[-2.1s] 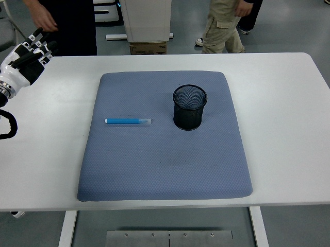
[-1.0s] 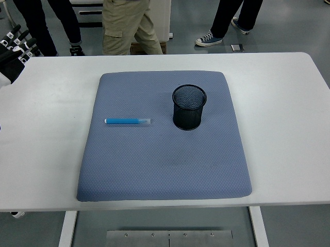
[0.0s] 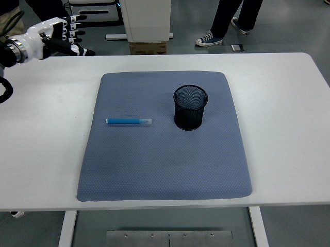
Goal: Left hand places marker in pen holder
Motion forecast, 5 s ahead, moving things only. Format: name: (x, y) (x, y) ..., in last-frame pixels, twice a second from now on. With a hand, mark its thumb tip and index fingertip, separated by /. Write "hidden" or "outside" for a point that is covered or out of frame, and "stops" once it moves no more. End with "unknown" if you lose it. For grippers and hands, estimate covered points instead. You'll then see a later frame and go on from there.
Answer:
left robot hand: (95, 54)/(86, 17) (101, 91)/(107, 52) (112, 102)/(124, 65) (112, 124)/(137, 91) (108, 128)/(139, 100) (112, 131)/(144, 105) (116, 134)/(147, 110) (114, 133)/(145, 110) (116, 136)/(146, 116) (124, 135)/(146, 122) (129, 134)/(145, 126)

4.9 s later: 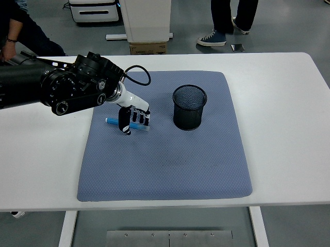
blue marker: (127, 125) (126, 126) (126, 127) (125, 127) (125, 126) (124, 123) (124, 121) (126, 112) (126, 110) (121, 114) (112, 124)
left robot hand: (129, 134)/(146, 125) (129, 133)/(143, 127) (128, 132)/(141, 128) (127, 132)/(139, 128) (126, 131)/(137, 127) (125, 127)/(135, 124) (125, 126)/(135, 122) (127, 117)/(134, 118) (133, 110)/(140, 111) (131, 116)/(138, 117) (124, 124)/(136, 121)

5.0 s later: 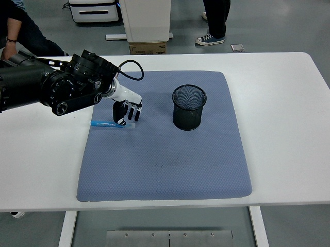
blue marker: (112, 124) (112, 124) (112, 124) (112, 124) (112, 124) (112, 124) (112, 124) (112, 124) (112, 125) (111, 123) (112, 114)
left robot hand: (124, 124)/(136, 121) (123, 125)/(137, 122) (119, 124)/(131, 119) (114, 120)/(126, 114) (106, 117)/(119, 110) (108, 126)/(122, 116) (110, 129)/(123, 120) (111, 131)/(122, 123) (112, 130)/(121, 124) (111, 129)/(120, 123) (113, 120)/(120, 117)

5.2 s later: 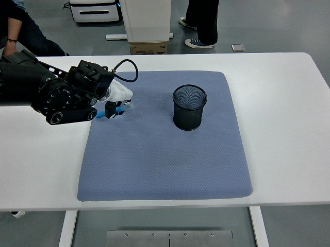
blue marker: (113, 111) (115, 112) (116, 118) (116, 119) (116, 120) (118, 121) (122, 121) stops
left robot hand: (114, 117)/(120, 114) (121, 117)/(127, 114) (122, 121)/(130, 116) (118, 124)/(128, 117) (115, 124)/(124, 119) (118, 124)/(127, 119) (126, 119)/(133, 115) (129, 120)/(141, 112) (123, 118)/(135, 108) (122, 123)/(132, 113) (123, 130)/(132, 121)

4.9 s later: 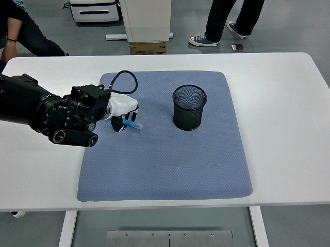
blue marker: (122, 121) (122, 122) (121, 122) (121, 120) (121, 110) (130, 97) (145, 82) (171, 81) (190, 84) (199, 88) (197, 95)
left robot hand: (123, 130)/(133, 121) (122, 130)/(131, 122) (121, 132)/(129, 123) (121, 130)/(129, 121) (123, 118)/(130, 109) (131, 105)/(139, 96) (146, 90)/(154, 81) (173, 90)/(181, 79) (191, 93)/(201, 81) (199, 96)/(208, 84) (203, 95)/(214, 79)

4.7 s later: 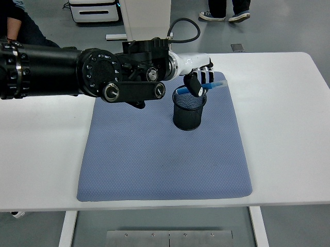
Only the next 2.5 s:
blue marker: (202, 87) (193, 102) (189, 105) stops
left robot hand: (203, 95)/(211, 83) (204, 95)/(217, 76) (172, 60)/(168, 31) (122, 43)/(105, 7) (56, 51)/(36, 23) (29, 52)/(9, 37)

